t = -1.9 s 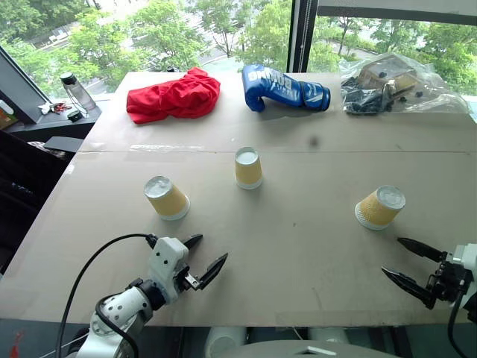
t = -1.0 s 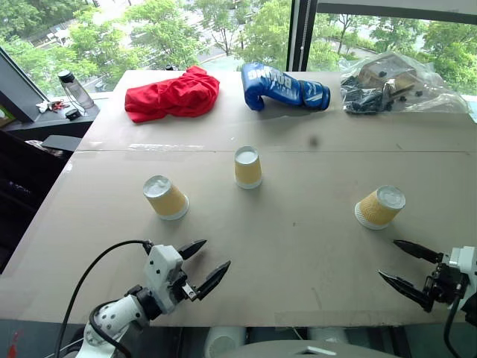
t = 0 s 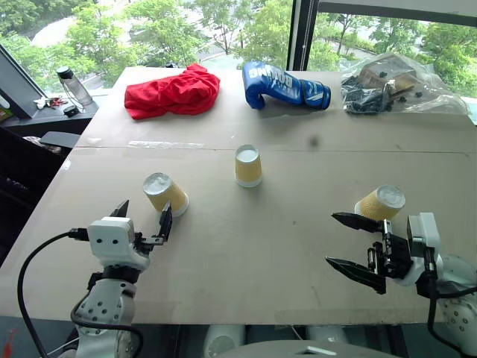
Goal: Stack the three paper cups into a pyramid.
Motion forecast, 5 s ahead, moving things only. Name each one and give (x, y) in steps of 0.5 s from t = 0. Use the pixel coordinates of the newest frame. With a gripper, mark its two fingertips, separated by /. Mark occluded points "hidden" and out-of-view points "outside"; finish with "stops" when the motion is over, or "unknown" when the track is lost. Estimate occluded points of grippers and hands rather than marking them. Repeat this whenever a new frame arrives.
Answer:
yellow paper cup: (167, 198) (168, 192) (168, 189) (168, 189) (167, 189) (225, 189) (282, 189) (302, 194) stops
left gripper: (129, 199)/(169, 201) (134, 187)/(171, 189) (143, 183)/(178, 186) (147, 177)/(180, 180) (148, 177)/(176, 177) (212, 172)/(236, 182) (276, 168)/(296, 187) (305, 171)/(322, 200) (310, 156)/(327, 189) (274, 159)/(284, 199) (262, 165)/(271, 207)
right gripper: (331, 215)/(325, 257) (332, 217)/(325, 260) (332, 216)/(324, 259) (333, 204)/(321, 244) (333, 203)/(320, 242) (349, 205)/(332, 240) (364, 208)/(344, 238) (380, 217)/(354, 243) (392, 218)/(365, 245) (409, 205)/(378, 223) (406, 196)/(375, 211)

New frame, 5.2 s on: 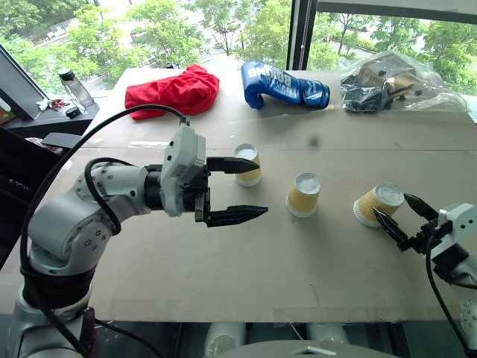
yellow paper cup: (380, 207) (371, 198) (343, 196) (332, 198) stops
yellow paper cup: (248, 166) (248, 166) (248, 166) (248, 166) (248, 166) (248, 166) (249, 164) (251, 163) (252, 164) (264, 149) (301, 139)
left gripper: (260, 166)/(269, 209) (255, 169)/(265, 212) (245, 176)/(256, 216) (240, 175)/(253, 212) (234, 164)/(252, 192) (228, 153)/(251, 172) (237, 145)/(262, 164) (245, 144)/(268, 163) (246, 146)/(266, 161) (260, 132)/(279, 147) (301, 118)/(318, 141)
right gripper: (403, 193)/(372, 207) (388, 191)/(371, 199) (358, 187)/(343, 197) (348, 188)/(334, 200) (360, 186)/(344, 207) (373, 185)/(355, 215) (378, 186)/(358, 218) (380, 188)/(360, 221) (380, 191)/(361, 225) (381, 192)/(362, 226) (384, 190)/(364, 223)

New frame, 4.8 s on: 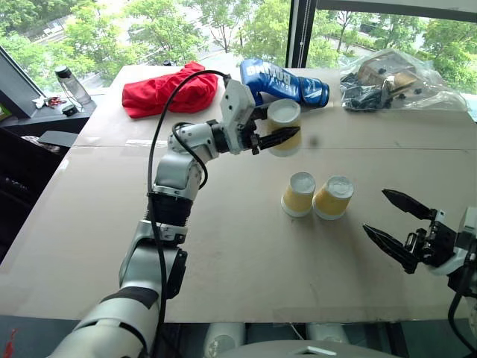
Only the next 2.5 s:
yellow paper cup: (284, 128) (326, 156) (328, 165) (329, 172) stops
left gripper: (282, 109)/(301, 128) (329, 132)/(343, 161) (336, 139)/(346, 174) (342, 145)/(349, 182) (288, 170)/(300, 200) (233, 194)/(251, 218)
right gripper: (382, 190)/(362, 224) (388, 189)/(367, 223) (390, 189)/(368, 221) (392, 188)/(369, 219) (392, 198)/(371, 227) (393, 209)/(372, 235)

